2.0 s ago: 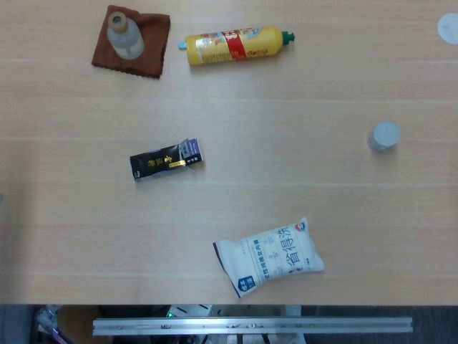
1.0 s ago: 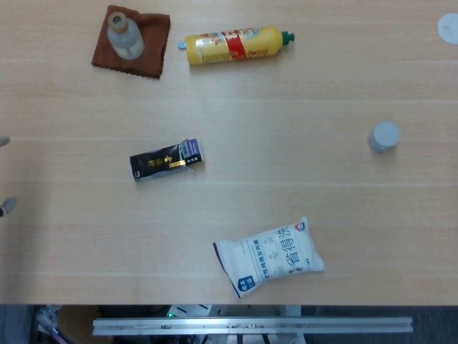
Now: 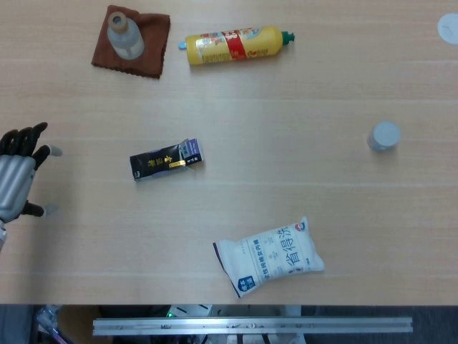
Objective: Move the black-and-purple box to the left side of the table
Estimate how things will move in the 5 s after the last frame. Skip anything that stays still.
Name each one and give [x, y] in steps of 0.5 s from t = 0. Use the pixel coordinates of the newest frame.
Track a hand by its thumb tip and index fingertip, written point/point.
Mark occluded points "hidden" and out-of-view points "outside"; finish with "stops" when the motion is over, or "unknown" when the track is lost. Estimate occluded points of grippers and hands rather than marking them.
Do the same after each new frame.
five-fingered robot hand: [55, 206]/[60, 153] [82, 199]/[89, 146] [98, 196]/[110, 142] [121, 199]/[135, 145] [136, 193]/[153, 140] [141, 186]/[155, 136] [140, 181]/[152, 132] [137, 175]/[146, 124] [136, 180]/[147, 130] [135, 186]/[149, 138] [138, 182]/[151, 139]

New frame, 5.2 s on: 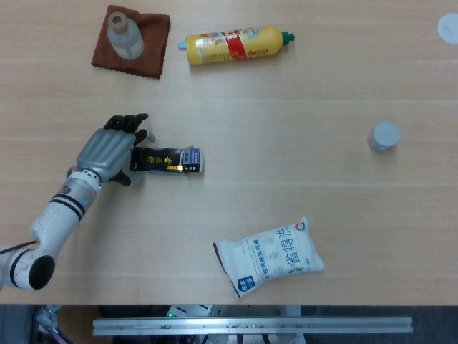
black-and-purple box: [167, 160] [167, 160] [165, 161] [162, 158] [139, 149] [116, 135] [101, 126] [96, 123] [86, 120] [72, 130] [64, 150]
five-fingered robot hand: [140, 179]/[153, 140] [138, 176]/[149, 142] [136, 173]/[145, 145] [129, 169]/[142, 140] [109, 156]/[124, 131] [91, 142]/[106, 118] [80, 134]/[95, 110] [74, 131]/[88, 106] [62, 129]/[75, 103] [45, 141]/[53, 112] [37, 161]/[43, 127]

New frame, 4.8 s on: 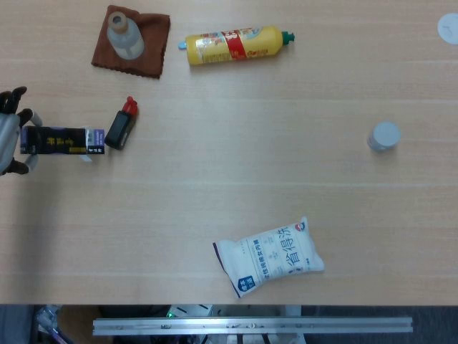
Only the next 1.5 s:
black-and-purple box: [63, 140] [66, 165] [62, 172] [62, 172]
five-fingered robot hand: [35, 156]/[39, 125] [41, 170]/[49, 130] [34, 171]/[29, 113] outside

